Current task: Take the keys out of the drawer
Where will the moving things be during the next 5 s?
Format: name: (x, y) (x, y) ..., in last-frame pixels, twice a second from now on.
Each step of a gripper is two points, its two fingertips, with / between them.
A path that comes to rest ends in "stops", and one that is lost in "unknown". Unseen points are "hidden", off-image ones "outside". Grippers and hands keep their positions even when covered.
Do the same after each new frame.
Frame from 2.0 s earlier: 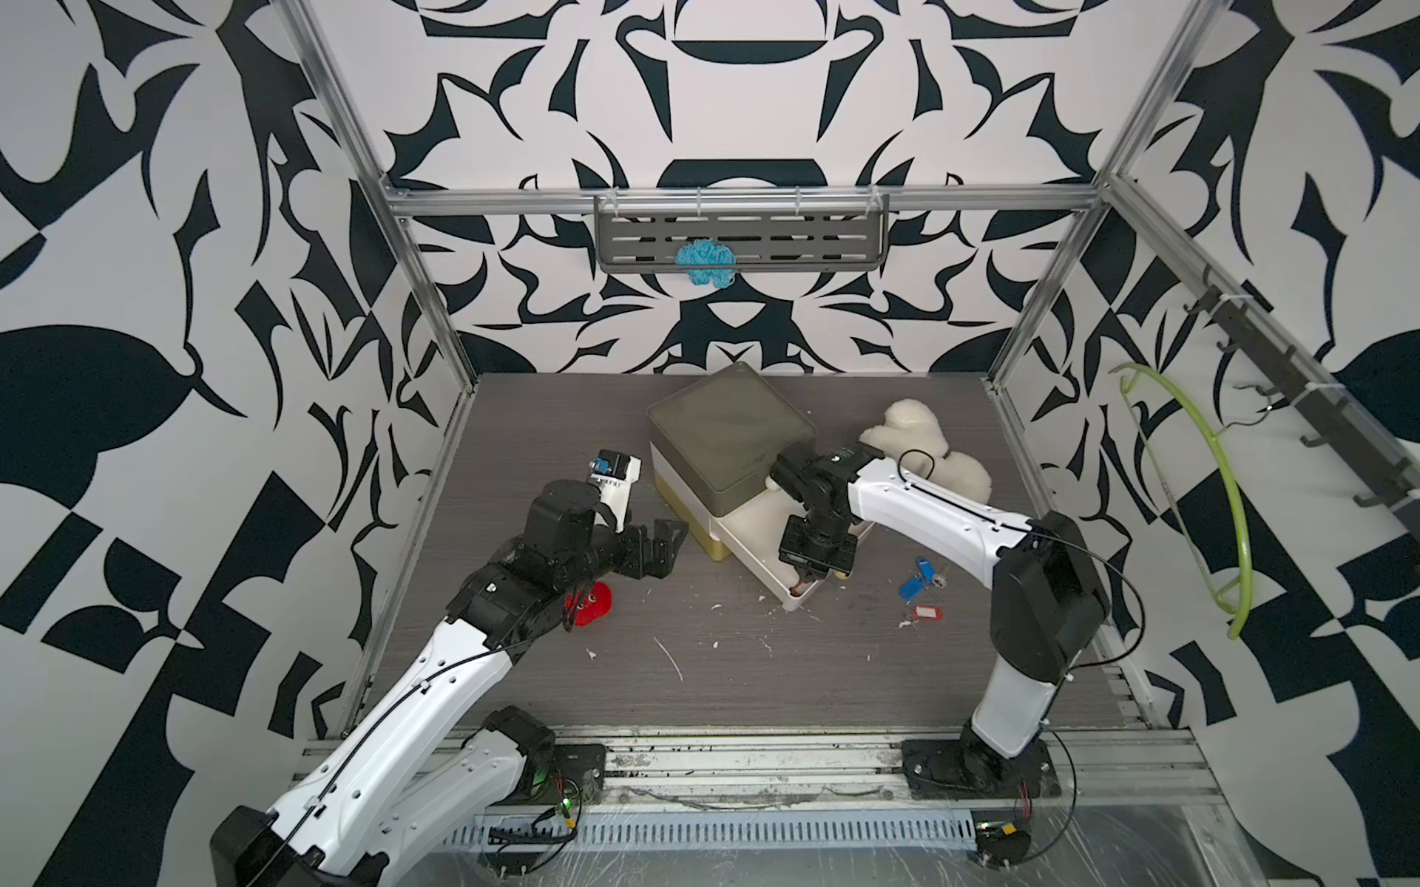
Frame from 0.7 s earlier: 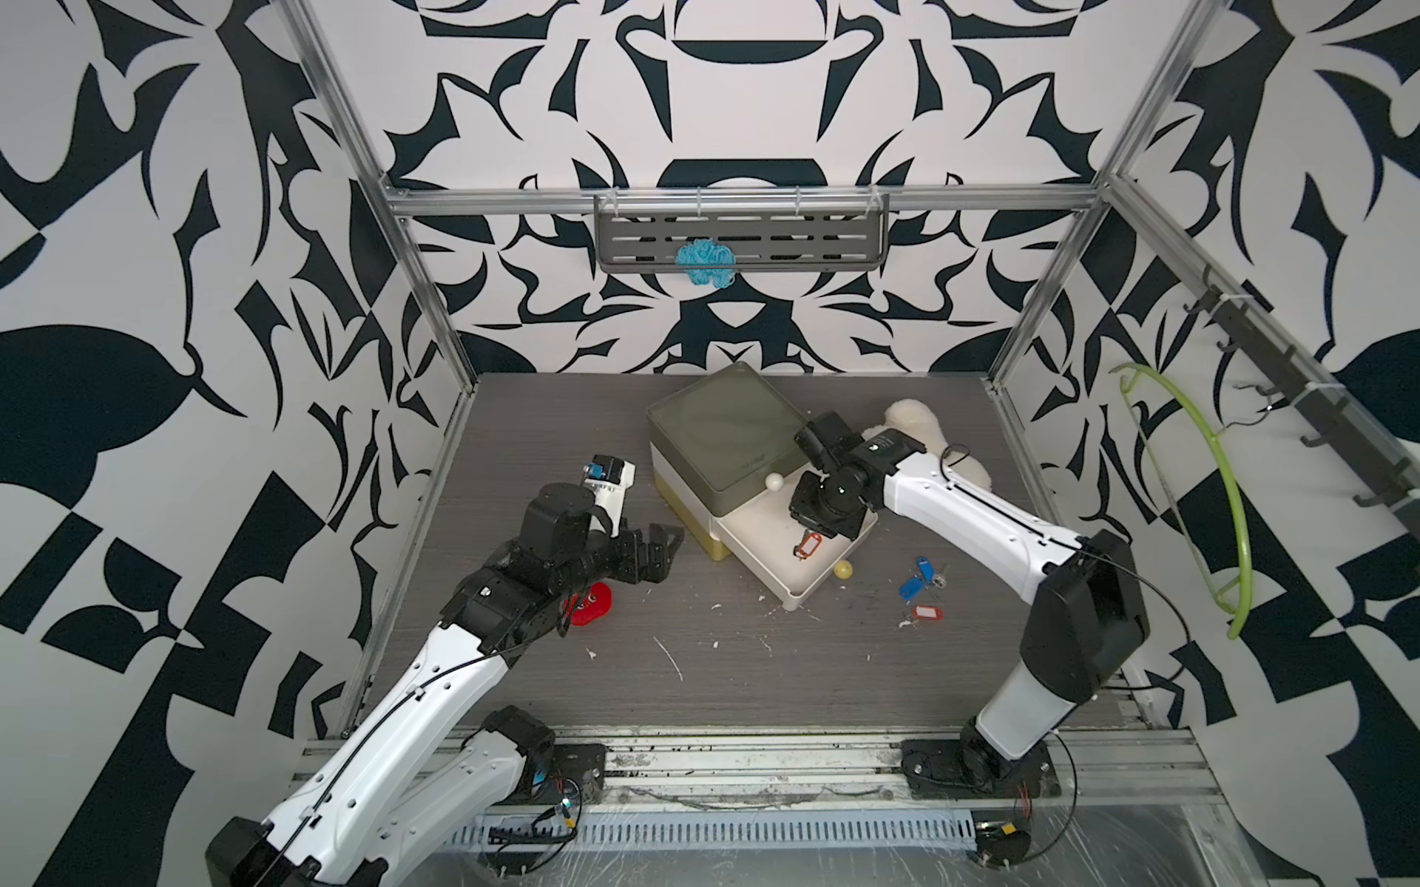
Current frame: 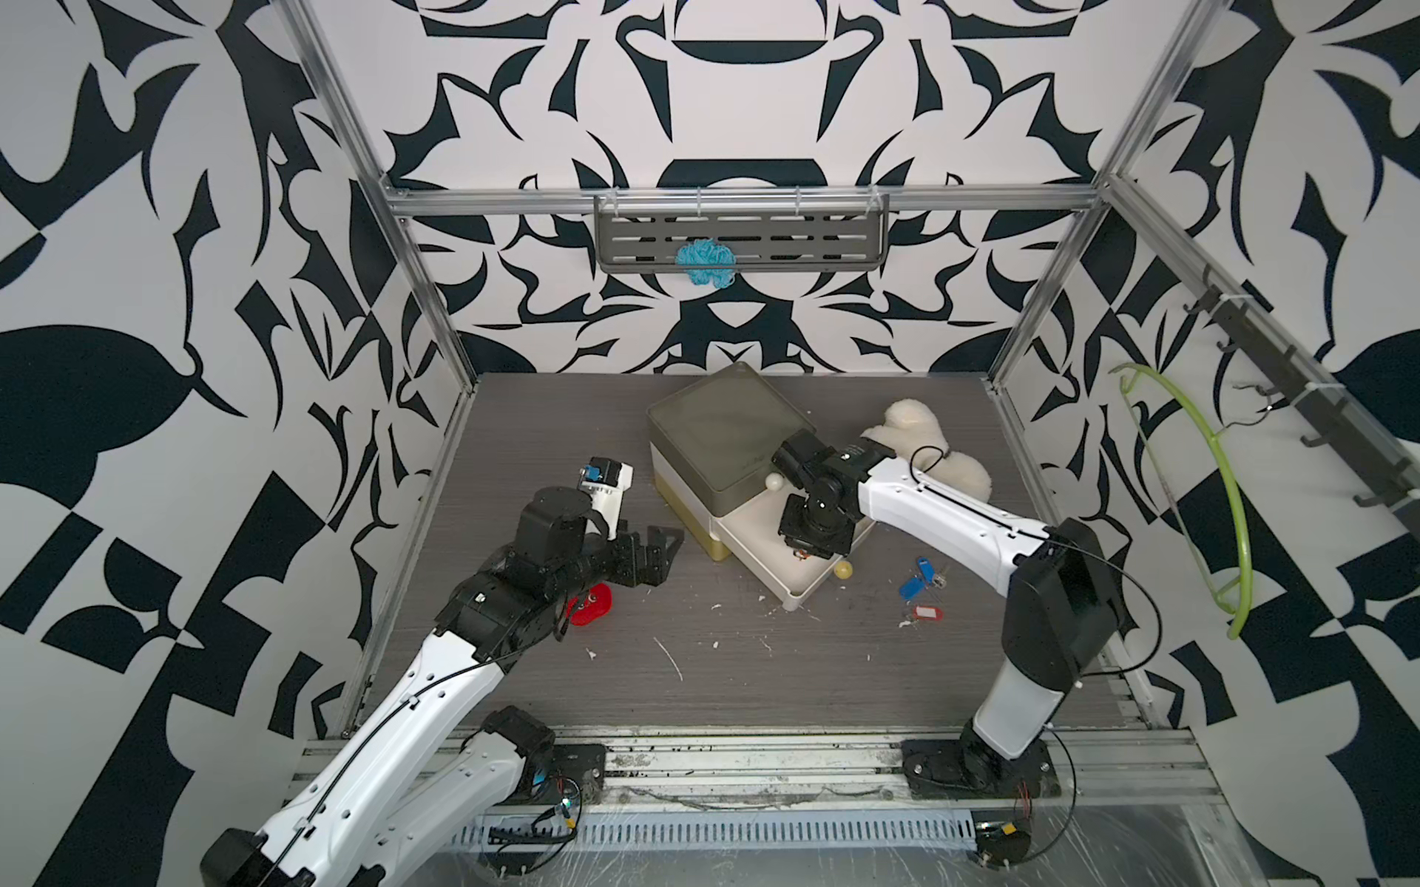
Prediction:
key with red tag: (801, 550) (801, 550) (800, 545) (804, 530) (823, 517) (867, 539) (910, 597) (925, 628) (929, 641) stops
left gripper: (683, 530)/(668, 574) (682, 530)/(668, 574) (683, 531)/(669, 574) (690, 530)/(674, 573) (708, 532)/(688, 568) (710, 543)/(688, 581) (714, 554)/(690, 590) (722, 564)/(700, 598) (728, 568)/(704, 602) stops
right gripper: (792, 546)/(808, 552) (793, 547)/(805, 552) (795, 541)/(804, 545) (801, 521)/(810, 525) (819, 506)/(825, 510) (867, 528)/(874, 534) (910, 581)/(916, 588) (919, 612)/(926, 619) (924, 626)/(930, 631) stops

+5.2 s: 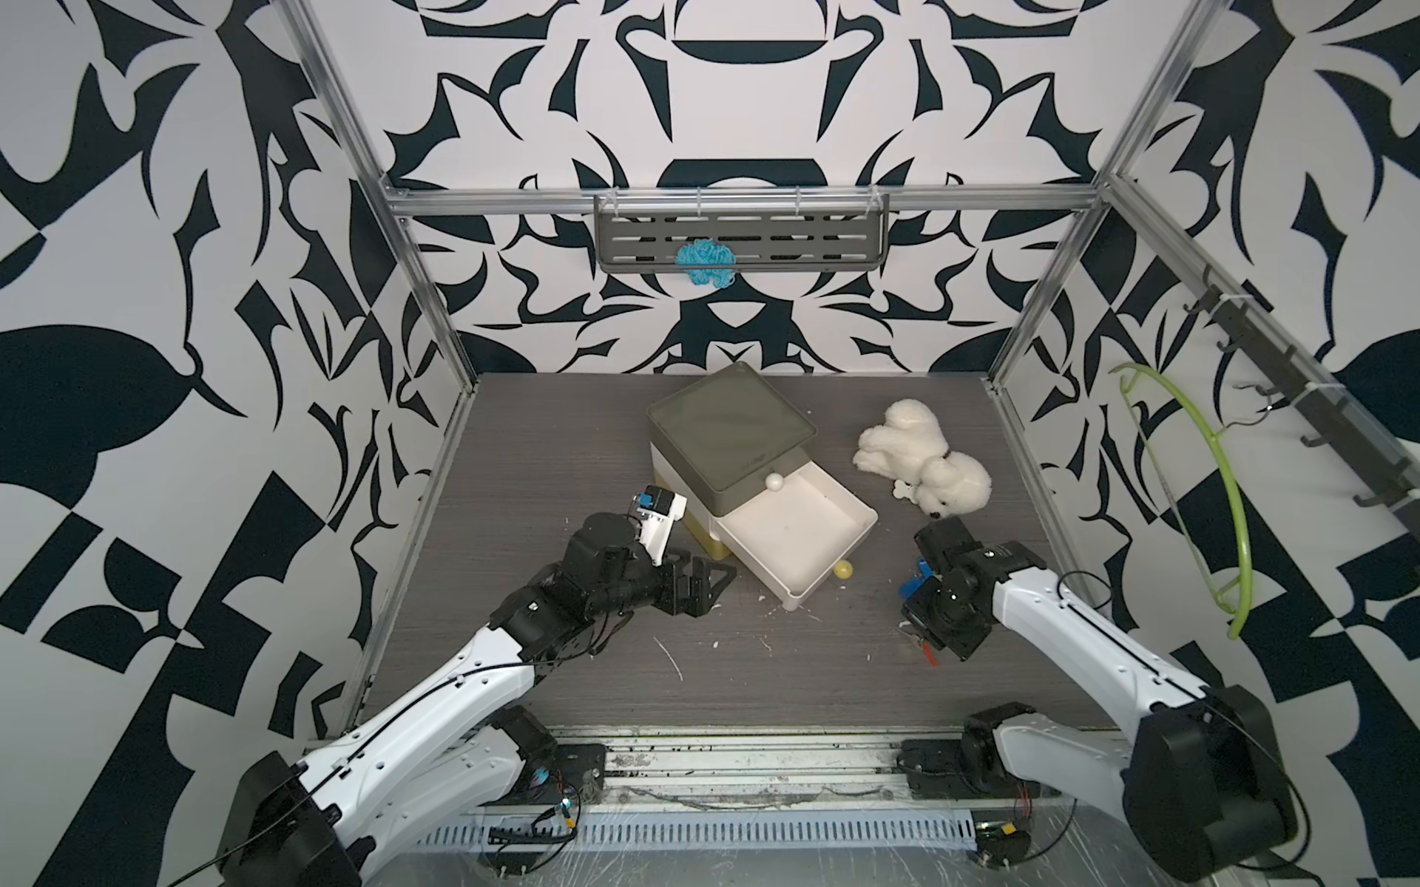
white drawer: (792, 532) (792, 532) (792, 532) (792, 532) (792, 532) (792, 532) (792, 532) (792, 532) (785, 526) (773, 514) (760, 503)
left gripper: (737, 570)/(714, 601) (734, 568)/(714, 599) (723, 562)/(703, 599) (718, 543)/(700, 582) (729, 492)/(710, 522) (748, 456)/(730, 472) (761, 450)/(746, 460) stops
right gripper: (921, 634)/(927, 639) (919, 632)/(927, 639) (913, 625)/(929, 637) (893, 586)/(912, 610) (870, 565)/(887, 593) (857, 562)/(874, 593) (852, 563)/(868, 593) (846, 559)/(860, 587) (835, 551)/(848, 577) (822, 540)/(834, 565) (809, 530)/(820, 554)

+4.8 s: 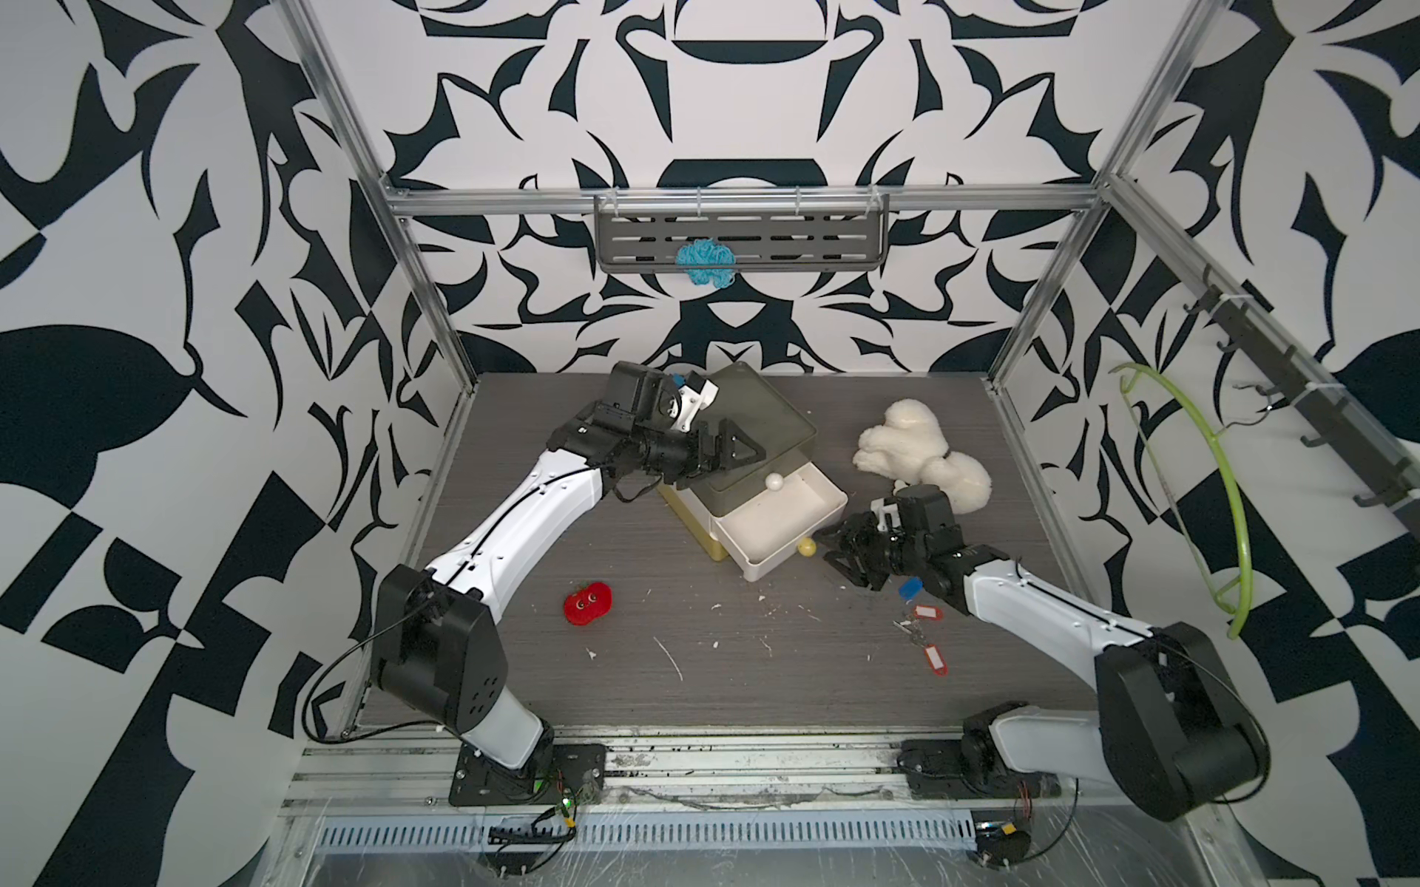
white drawer: (766, 508) (753, 497) (742, 487) (735, 481) stops
yellow drawer: (732, 501) (732, 501) (732, 501) (732, 501) (732, 501) (732, 501) (732, 501) (732, 501) (732, 501) (745, 513) (762, 529)
right gripper: (814, 534)/(825, 559) (800, 523)/(813, 548) (789, 512)/(801, 537) (781, 506)/(791, 531) (782, 507)/(793, 534) (760, 522)/(775, 545) (754, 526)/(768, 542) (756, 526)/(766, 538) (757, 526)/(766, 535) (773, 539)/(781, 548) (793, 555)/(800, 564)

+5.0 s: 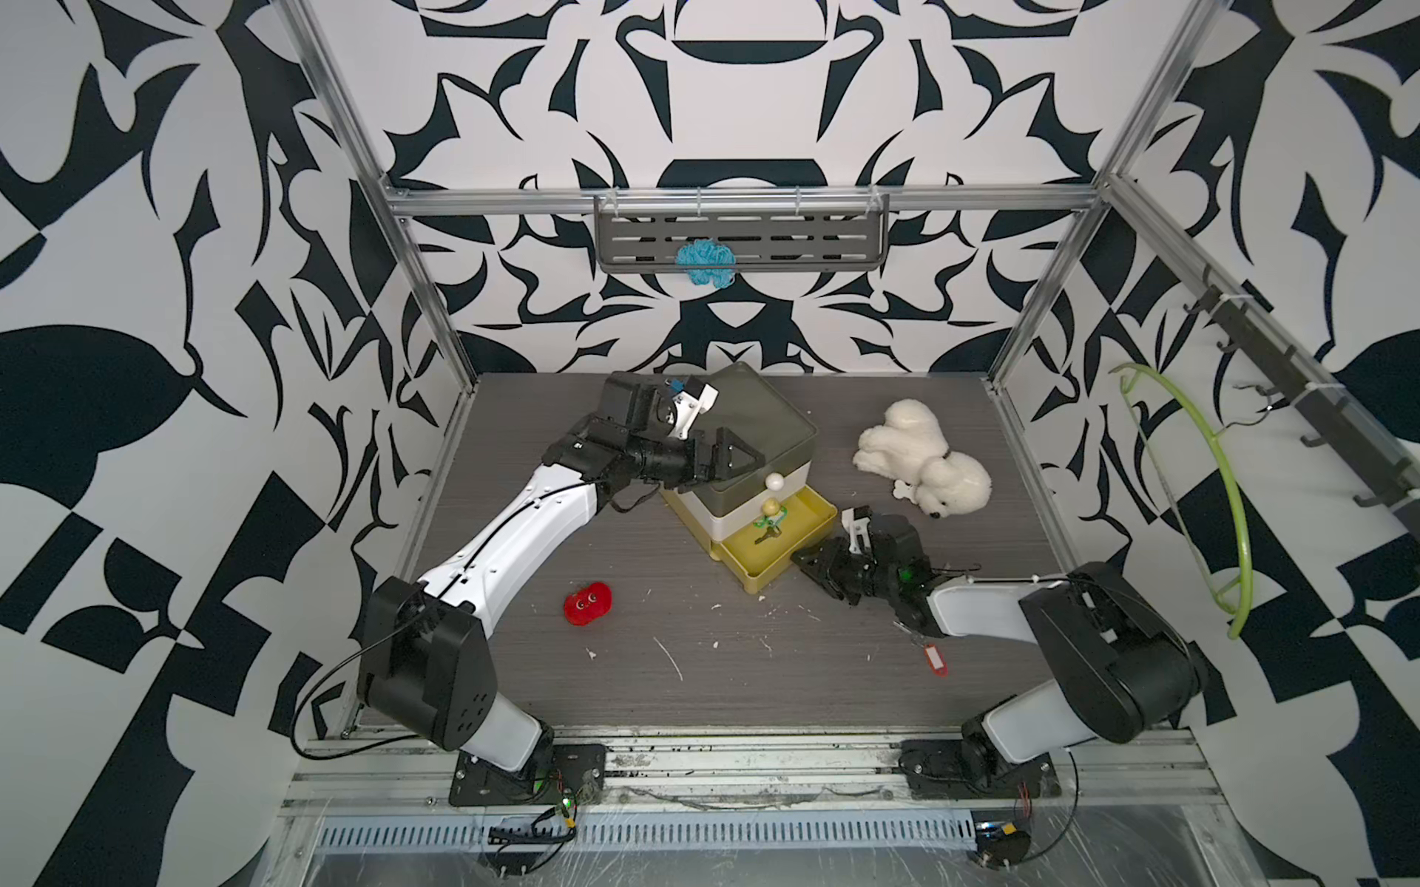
yellow drawer: (761, 528) (774, 541) (790, 554) stops
key with pale green tag: (772, 523) (788, 537) (803, 550) (811, 561) (814, 565) (814, 565) (814, 565) (814, 565) (814, 565) (814, 565) hidden
key with bright green tag: (759, 519) (772, 528) (788, 541) stops
left gripper: (763, 459)/(750, 468) (763, 459)/(750, 468) (763, 459)/(750, 468) (763, 459)/(750, 468) (754, 464)/(740, 476) (730, 487)/(712, 506) (718, 504)/(698, 527) stops
right gripper: (792, 554)/(799, 563) (810, 570)/(816, 579) (828, 583)/(834, 592) (843, 588)/(851, 601) (838, 568)/(849, 581) (816, 563)/(829, 574) (806, 567)/(818, 578) (805, 565)/(816, 577) (805, 565)/(815, 575) stops

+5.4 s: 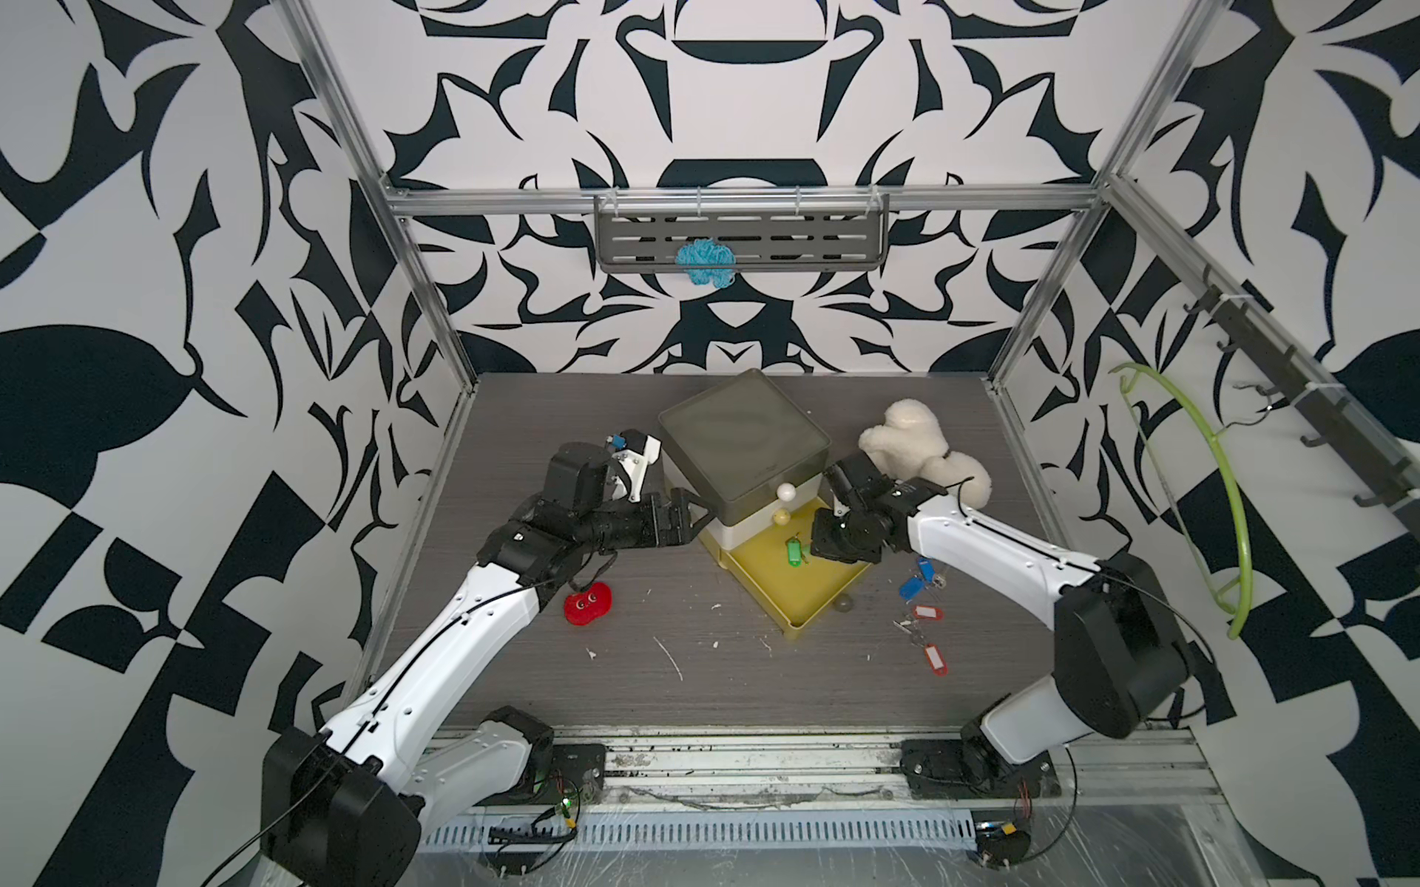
key with pale green tag: hidden (837, 546) (870, 576) (895, 612) (904, 644) (903, 660) (900, 665) (886, 649) stops
left gripper: (717, 510)/(697, 532) (719, 512)/(699, 534) (733, 523)/(713, 544) (748, 540)/(728, 558) (764, 560)/(744, 577) (770, 571)/(751, 588) (770, 574)/(752, 592) (768, 573)/(750, 590) (768, 572)/(750, 590) (764, 560)/(744, 583) (758, 549)/(736, 579)
right gripper: (812, 550)/(819, 554) (839, 543)/(843, 550) (869, 570)/(875, 577) (891, 604)/(898, 609) (899, 635)/(907, 639) (898, 651)/(907, 654) (894, 655)/(904, 657) (880, 638)/(896, 642) (875, 634)/(894, 639) (866, 598)/(881, 608) (850, 559)/(859, 575)

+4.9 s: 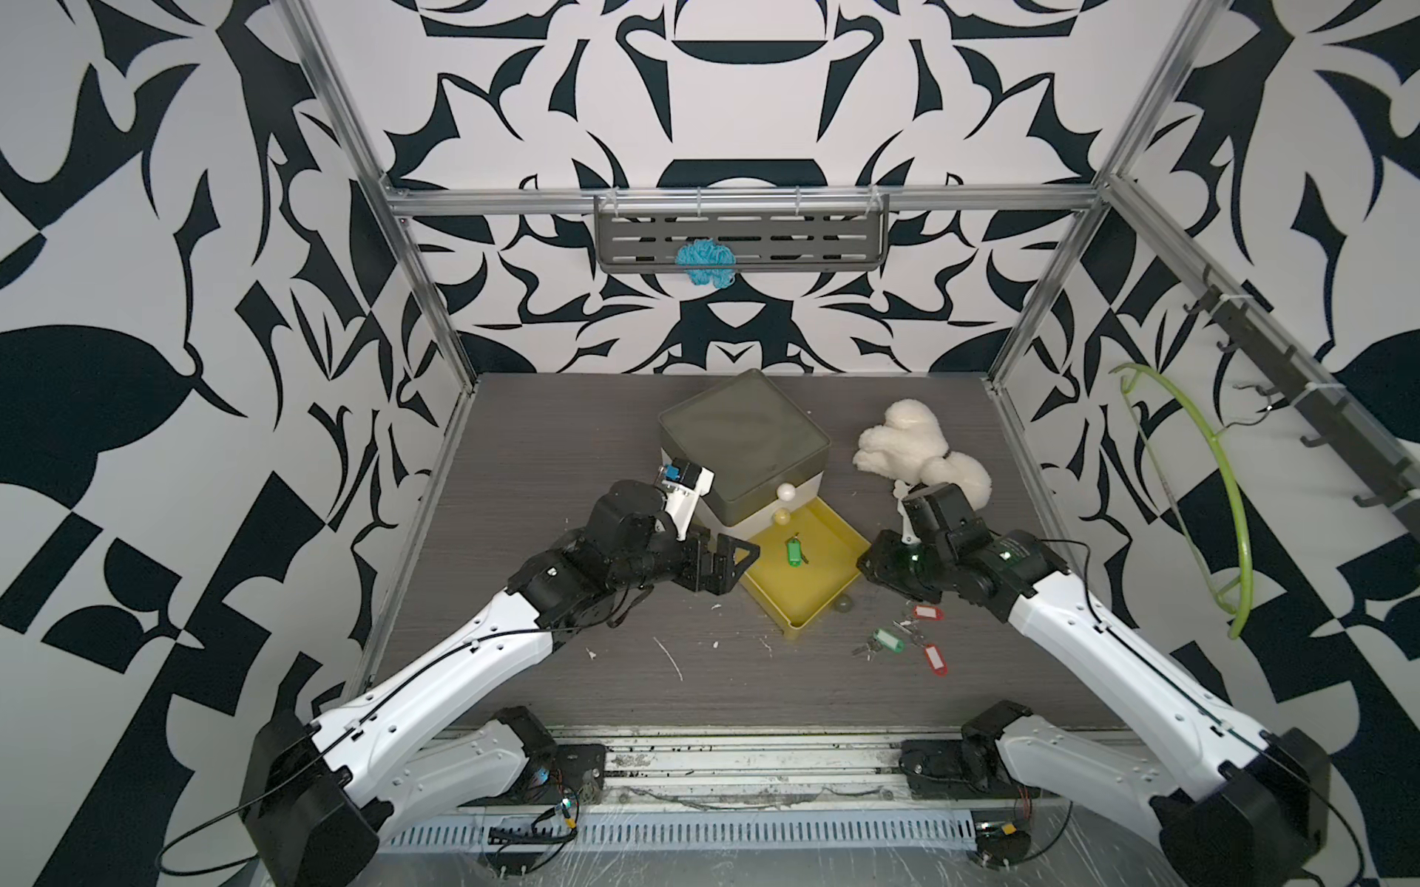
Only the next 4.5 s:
left gripper: (761, 548)/(739, 577) (745, 554)/(723, 588) (737, 559)/(714, 594) (732, 564)/(708, 600) stops
right gripper: (859, 561)/(867, 577) (816, 552)/(825, 570) (799, 541)/(808, 559) (794, 542)/(803, 559) (790, 543)/(799, 559) stops

